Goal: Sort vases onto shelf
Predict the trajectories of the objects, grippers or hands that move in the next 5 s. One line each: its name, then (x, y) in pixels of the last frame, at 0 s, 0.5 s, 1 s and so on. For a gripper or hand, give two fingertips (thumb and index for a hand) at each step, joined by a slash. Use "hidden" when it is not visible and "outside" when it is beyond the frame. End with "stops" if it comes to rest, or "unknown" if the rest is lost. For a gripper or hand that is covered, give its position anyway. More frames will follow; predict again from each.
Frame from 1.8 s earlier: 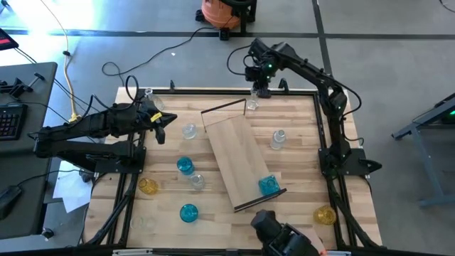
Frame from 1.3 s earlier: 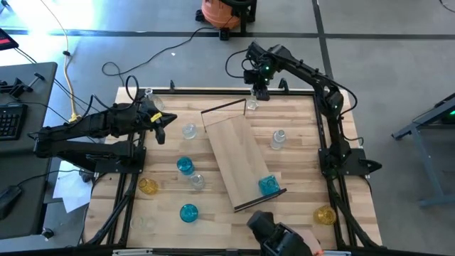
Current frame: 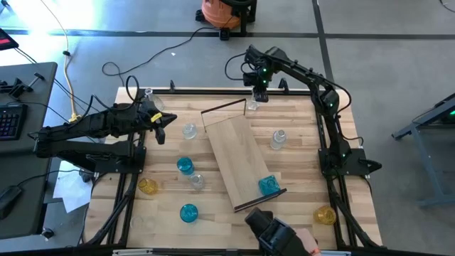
clear glass vase: (254, 102) (256, 102) (259, 105) (260, 108) (260, 112) (252, 122) (247, 126) (244, 125) (241, 125) stops
human hand: (272, 233)/(280, 222) (274, 235)/(282, 224) (278, 242)/(286, 232) (280, 246)/(288, 236) outside outside outside outside outside outside outside
robot's right gripper: (255, 97)/(255, 96) (258, 99)/(258, 98) (261, 99)/(261, 99) (265, 97)/(265, 97) (265, 102)/(265, 102) (258, 114)/(258, 114) (250, 117)/(250, 117) (245, 117)/(245, 117) stops

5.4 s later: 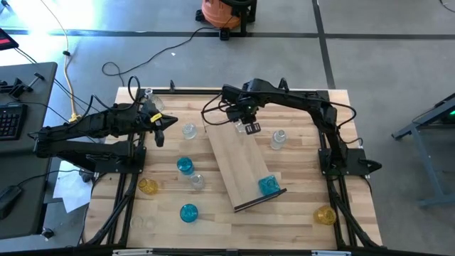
robot's left gripper: (178, 119)/(178, 119) (178, 119)/(178, 119) (178, 119)/(178, 119) (178, 119)/(178, 119) (179, 120)/(179, 120) (183, 124)/(183, 124) (185, 125)/(185, 125) (186, 126)/(186, 126) (192, 127)/(192, 127) (199, 128)/(199, 128) (200, 128)/(200, 128)
robot's right gripper: (245, 120)/(244, 117) (246, 119)/(244, 115) (246, 120)/(244, 115) (242, 113)/(240, 108) (243, 118)/(243, 118) (240, 120)/(240, 120) (252, 106)/(252, 106) (293, 99)/(293, 99) (278, 119)/(278, 119) (262, 120)/(262, 120) (254, 122)/(254, 122)

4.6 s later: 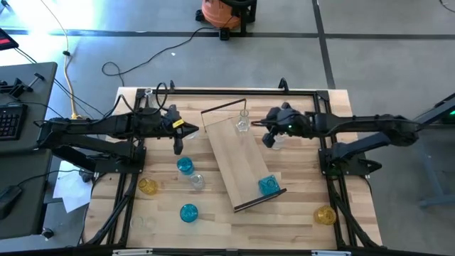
robot's right gripper: (260, 121)/(260, 121) (253, 123)/(253, 123) (249, 121)/(249, 121) (250, 117)/(250, 117) (249, 115)/(249, 115) (248, 116)/(248, 116) (253, 119)/(253, 119) (248, 122)/(248, 122) (246, 121)/(246, 121) (244, 122)/(244, 122) (248, 123)/(248, 123)

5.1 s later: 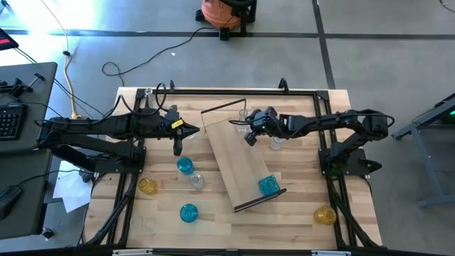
robot's left gripper: (200, 130)/(200, 130) (200, 130)/(200, 130) (200, 129)/(200, 129) (200, 129)/(200, 129) (200, 129)/(200, 129) (200, 129)/(200, 129) (194, 129)/(194, 129) (173, 120)/(173, 120) (162, 120)/(162, 120) (154, 117)/(154, 117) (148, 113)/(151, 116)
robot's right gripper: (248, 122)/(248, 122) (246, 119)/(246, 119) (245, 118)/(245, 118) (245, 116)/(245, 116) (244, 115)/(244, 115) (244, 116)/(244, 116) (246, 116)/(246, 116) (244, 119)/(244, 119) (246, 129)/(246, 129) (250, 135)/(250, 135) (250, 135)/(250, 135)

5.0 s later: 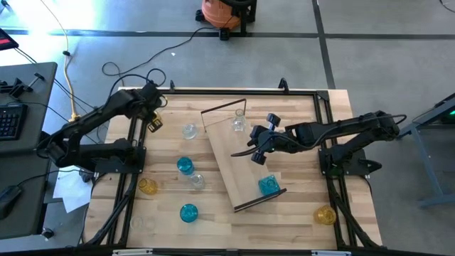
robot's left gripper: (148, 113)/(151, 116) (150, 113)/(154, 119) (154, 113)/(159, 119) (153, 113)/(158, 118) (153, 112)/(158, 118) (152, 112)/(157, 118) (150, 115)/(155, 121) (150, 115)/(156, 121) (153, 117)/(155, 120) (154, 118)/(154, 119) (156, 124)/(157, 125)

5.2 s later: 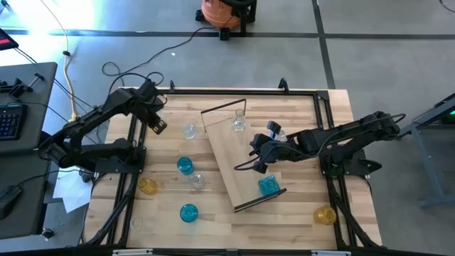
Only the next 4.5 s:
amber glass vase: (155, 121) (161, 117) (184, 119) (205, 130) (217, 138) (220, 142) (222, 145) (221, 144) (223, 143) (225, 144)
robot's left gripper: (158, 123)/(159, 124) (158, 119)/(159, 120) (178, 117)/(179, 119) (205, 129)/(205, 130) (218, 144)/(218, 145) (219, 145)/(219, 146) (219, 147)/(219, 149) (216, 141)/(216, 143) (220, 141)/(221, 142) (222, 143)/(223, 144)
robot's right gripper: (250, 144)/(250, 144) (250, 142)/(250, 142) (252, 137)/(252, 137) (271, 116)/(271, 116) (276, 115)/(276, 115) (270, 125)/(270, 125) (260, 138)/(260, 138) (265, 123)/(265, 123) (251, 127)/(251, 127) (245, 141)/(245, 141)

